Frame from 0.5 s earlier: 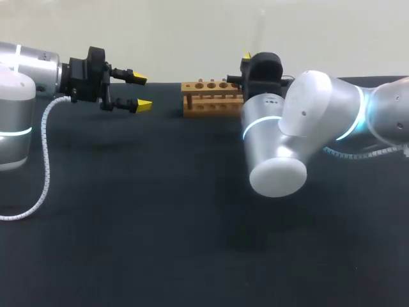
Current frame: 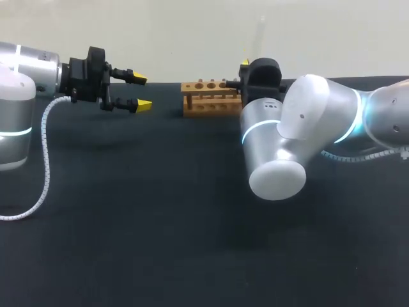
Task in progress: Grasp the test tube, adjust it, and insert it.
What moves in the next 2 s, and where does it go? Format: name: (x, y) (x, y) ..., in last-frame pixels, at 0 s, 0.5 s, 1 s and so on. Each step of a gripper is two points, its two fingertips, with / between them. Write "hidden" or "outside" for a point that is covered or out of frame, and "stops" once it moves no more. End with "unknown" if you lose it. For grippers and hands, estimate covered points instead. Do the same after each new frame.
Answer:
clear test tube: (256, 52) (253, 61) (249, 65) stops
robot's right gripper: (248, 64)/(256, 64) (246, 70)/(254, 70) (242, 71)/(255, 72) (246, 69)/(254, 69) (246, 69)/(255, 70)

